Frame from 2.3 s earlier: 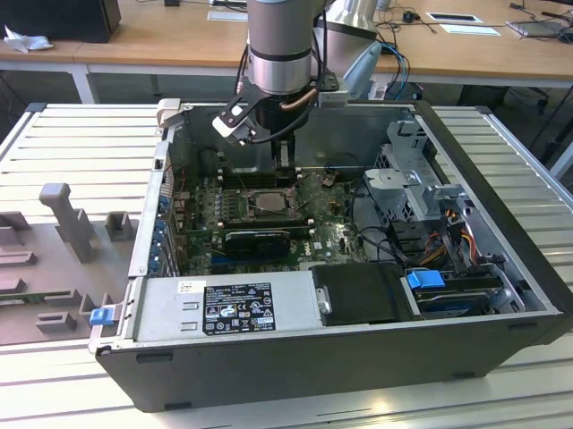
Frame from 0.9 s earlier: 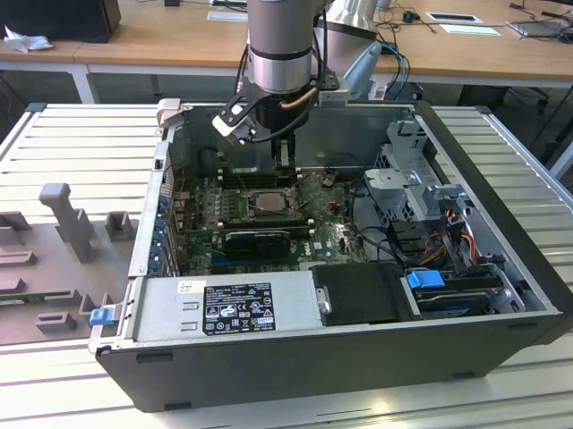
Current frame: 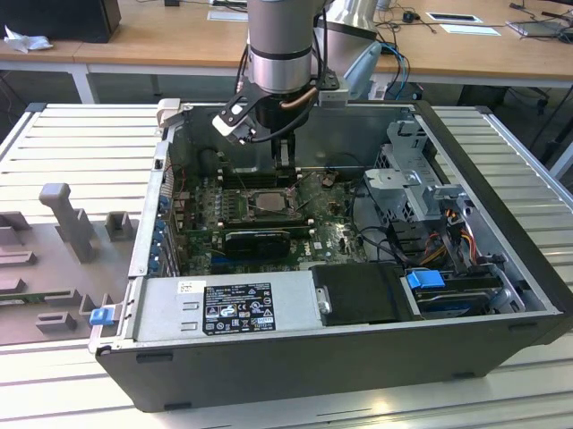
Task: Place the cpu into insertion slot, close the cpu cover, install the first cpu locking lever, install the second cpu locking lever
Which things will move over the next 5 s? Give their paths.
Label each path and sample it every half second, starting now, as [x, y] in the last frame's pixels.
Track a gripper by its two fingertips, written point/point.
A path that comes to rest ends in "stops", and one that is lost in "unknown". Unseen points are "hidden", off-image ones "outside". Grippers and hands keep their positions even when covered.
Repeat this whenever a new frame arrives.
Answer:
gripper: [283, 186]/[283, 186] [283, 186]/[283, 186] [283, 186]/[283, 186] [284, 186]/[284, 185] [284, 183]/[284, 183] [287, 182]/[287, 182] [292, 182]/[292, 182] [293, 179]/[293, 179] [297, 176]/[297, 176] [320, 177]/[320, 177] [329, 179]/[329, 179]

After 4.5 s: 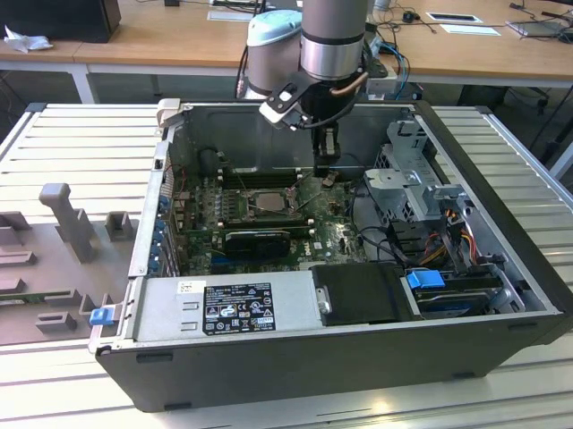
metal cpu socket cover: [306, 190] [306, 190] [306, 190] [306, 190] [305, 189] [302, 189] [299, 188] [294, 189] [287, 192] [280, 196] [273, 199]
gripper: [320, 177]/[320, 177] [329, 179]/[329, 179] [332, 184]/[332, 184] [328, 185]/[328, 185] [326, 185]/[326, 185] [324, 185]/[324, 185] [321, 185]/[321, 185] [317, 185]/[317, 185] [309, 185]/[309, 185] [303, 186]/[303, 185] [293, 189]/[293, 189]

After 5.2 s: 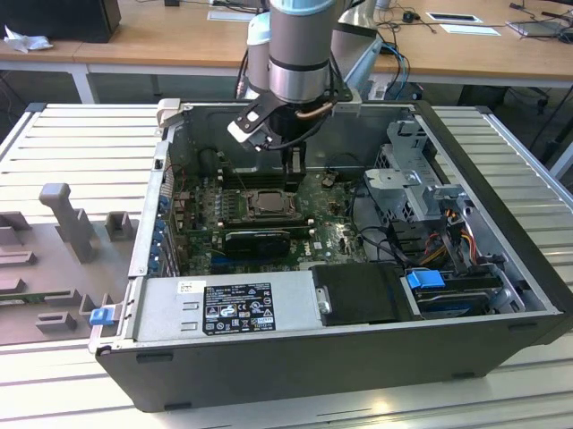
gripper: [290, 192]/[290, 192] [281, 193]/[281, 193] [274, 194]/[274, 193] [272, 194]/[272, 193] [272, 189]/[272, 189] [272, 184]/[272, 184] [273, 177]/[273, 177] [273, 171]/[273, 171] [274, 164]/[274, 163] [273, 166]/[273, 166] [273, 170]/[273, 170]

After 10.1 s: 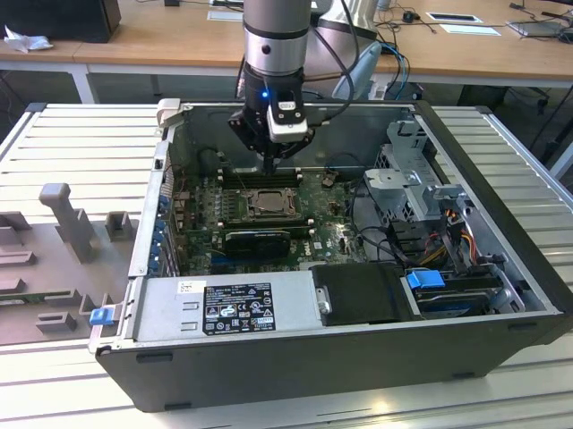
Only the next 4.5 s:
gripper: [270, 174]/[270, 174] [270, 174]/[269, 174] [269, 174]/[269, 174] [269, 174]/[269, 174] [268, 174]/[268, 174] [261, 175]/[261, 175] [258, 176]/[257, 176] [251, 177]/[250, 177] [244, 177]/[244, 177] [231, 177]/[230, 177]

